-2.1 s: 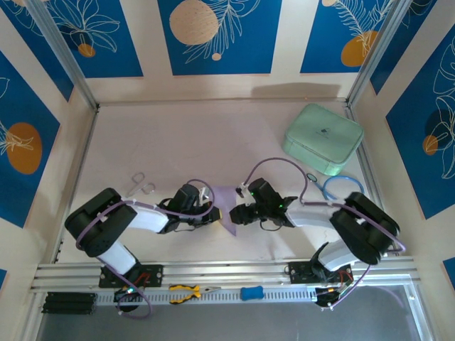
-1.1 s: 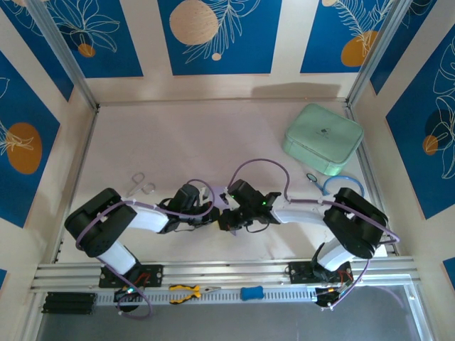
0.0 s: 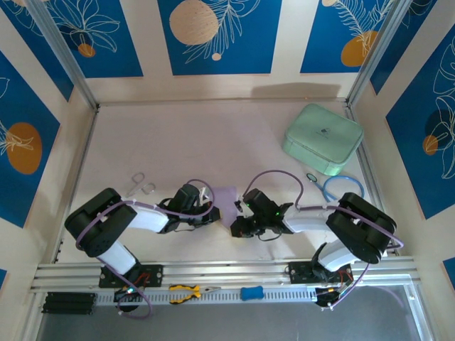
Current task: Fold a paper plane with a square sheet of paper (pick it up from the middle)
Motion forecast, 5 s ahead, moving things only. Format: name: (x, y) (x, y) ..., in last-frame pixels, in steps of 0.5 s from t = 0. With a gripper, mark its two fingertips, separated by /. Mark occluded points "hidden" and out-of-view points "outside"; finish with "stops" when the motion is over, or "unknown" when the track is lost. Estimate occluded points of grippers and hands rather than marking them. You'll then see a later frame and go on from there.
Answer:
robot's left gripper: (221, 216)/(221, 216) (221, 217)/(221, 216) (216, 214)/(217, 214) (208, 203)/(209, 203) (226, 221)/(227, 221) stops
robot's right gripper: (232, 233)/(232, 233) (235, 236)/(236, 236) (235, 236)/(235, 236) (234, 235)/(235, 235) (234, 235)/(234, 235) (236, 235)/(237, 235) (243, 240)/(244, 240) (246, 225)/(247, 225) (232, 221)/(233, 221) (234, 230)/(234, 230) (232, 230)/(232, 230)

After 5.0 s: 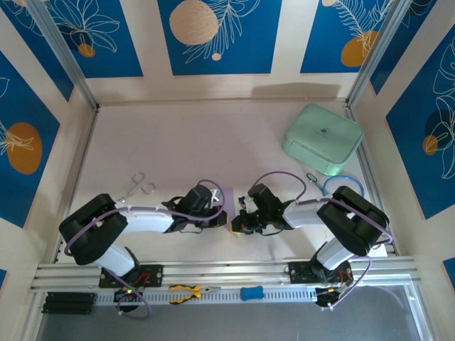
robot's left gripper: (227, 220)/(227, 220) (223, 221)/(224, 221) (215, 214)/(215, 214) (207, 209)/(207, 209) (205, 204)/(206, 204) (218, 216)/(218, 216) (218, 216)/(218, 216) (218, 216)/(218, 216) (218, 216)/(218, 216) (218, 216)/(218, 216) (211, 213)/(212, 213)
robot's right gripper: (232, 230)/(232, 230) (232, 230)/(232, 230) (232, 229)/(232, 229) (233, 228)/(233, 228) (234, 228)/(234, 228) (235, 229)/(235, 229) (226, 220)/(226, 220) (230, 227)/(230, 227) (238, 234)/(239, 235) (232, 230)/(233, 231) (244, 232)/(248, 232)

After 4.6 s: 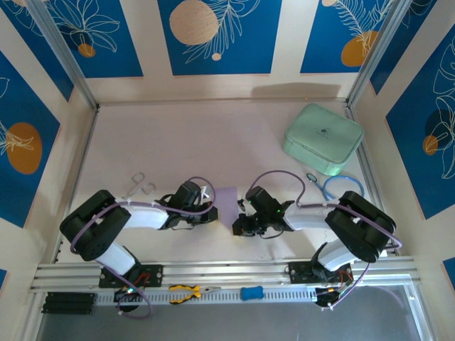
robot's left gripper: (217, 216)/(218, 216) (209, 210)/(213, 209) (201, 205)/(211, 201) (198, 205)/(207, 200) (200, 201)/(210, 195) (204, 201)/(214, 194) (204, 200)/(214, 194) (203, 200)/(214, 194) (204, 199)/(215, 193) (207, 198)/(217, 191) (214, 194)/(216, 193)
robot's right gripper: (234, 233)/(234, 233) (245, 227)/(252, 228) (234, 219)/(242, 220) (228, 209)/(234, 210) (229, 206)/(231, 207) (229, 202)/(230, 203) (230, 204)/(236, 205) (231, 207)/(232, 208) (234, 205)/(234, 205) (235, 203)/(235, 204) (237, 203)/(237, 203)

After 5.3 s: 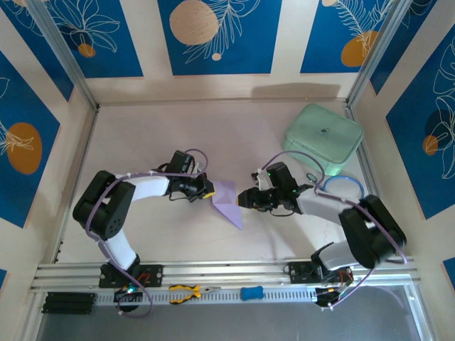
folded purple paper: (225, 201) (220, 199) (220, 198) (220, 198) stops
robot's left gripper: (214, 192)/(215, 192) (209, 191)/(209, 191) (209, 190)/(210, 190) (209, 189)/(210, 189) (210, 190)/(210, 189) (203, 191)/(210, 186) (196, 188)/(205, 182) (198, 187)/(203, 184) (205, 189)/(206, 189) (216, 194)/(216, 194) (218, 196)/(218, 195)
robot's right gripper: (237, 203)/(244, 205) (231, 223)/(239, 214) (227, 217)/(234, 208) (228, 214)/(233, 208) (230, 211)/(232, 209) (230, 210)/(231, 210) (229, 211)/(229, 211) stops

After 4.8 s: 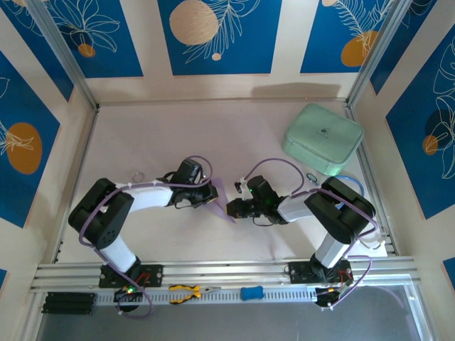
robot's left gripper: (217, 197)/(217, 196) (219, 196)/(219, 195) (219, 196)/(219, 196) (220, 196)/(221, 196) (221, 197)/(221, 197) (221, 197)/(222, 197) (222, 197)/(222, 197) (222, 197)/(222, 197) (223, 198)/(223, 197) (222, 187)/(222, 186) (224, 194)/(224, 194)

